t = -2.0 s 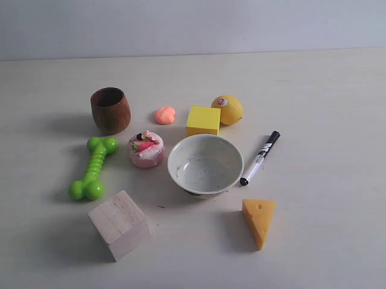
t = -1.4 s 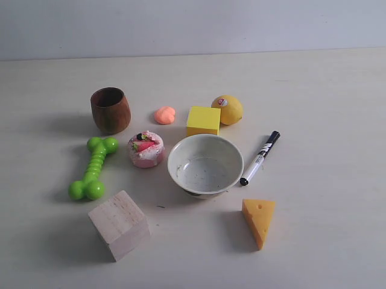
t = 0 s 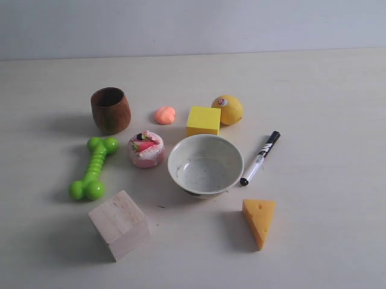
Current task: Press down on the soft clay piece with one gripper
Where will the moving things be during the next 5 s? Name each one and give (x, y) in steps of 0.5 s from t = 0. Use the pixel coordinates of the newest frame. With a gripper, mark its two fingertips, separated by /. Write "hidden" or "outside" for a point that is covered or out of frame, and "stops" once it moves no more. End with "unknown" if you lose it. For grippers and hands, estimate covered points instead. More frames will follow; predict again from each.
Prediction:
robot's right gripper: outside outside outside outside outside (199, 24)/(200, 24) (159, 45)/(160, 45) (166, 58)/(166, 58) (159, 66)/(159, 66) (145, 63)/(145, 63) (151, 79)/(152, 79)

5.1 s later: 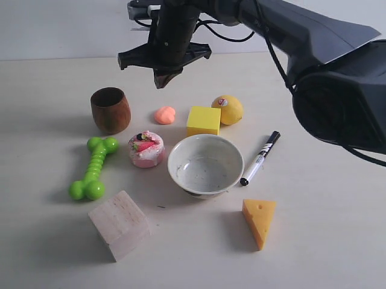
robot's right gripper: (158, 84)/(158, 84) (161, 92)/(161, 92) (163, 96)/(163, 96) (159, 104)/(159, 104) (163, 112)/(163, 112) (166, 111)/(166, 111) (164, 113)/(165, 113) (164, 117)/(165, 117) (164, 120)/(164, 120) stops

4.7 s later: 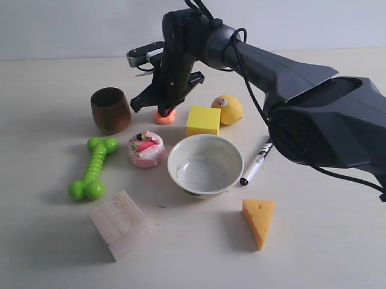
robot's right gripper: (164, 122)/(164, 121) (163, 121)/(163, 121) (163, 121)/(163, 121) (161, 120)/(163, 119) (160, 116)/(164, 114) (156, 109)/(161, 106) (159, 108)/(164, 106) (157, 113)/(167, 109) (155, 112)/(166, 107) (154, 112)/(168, 106) (161, 111)/(161, 111)

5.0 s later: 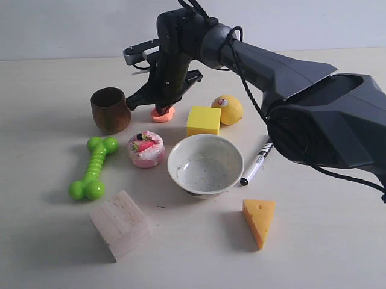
robot's right gripper: (161, 111)/(161, 111) (160, 111)/(160, 111) (163, 88)/(164, 88) (153, 0)/(153, 0) outside outside stops

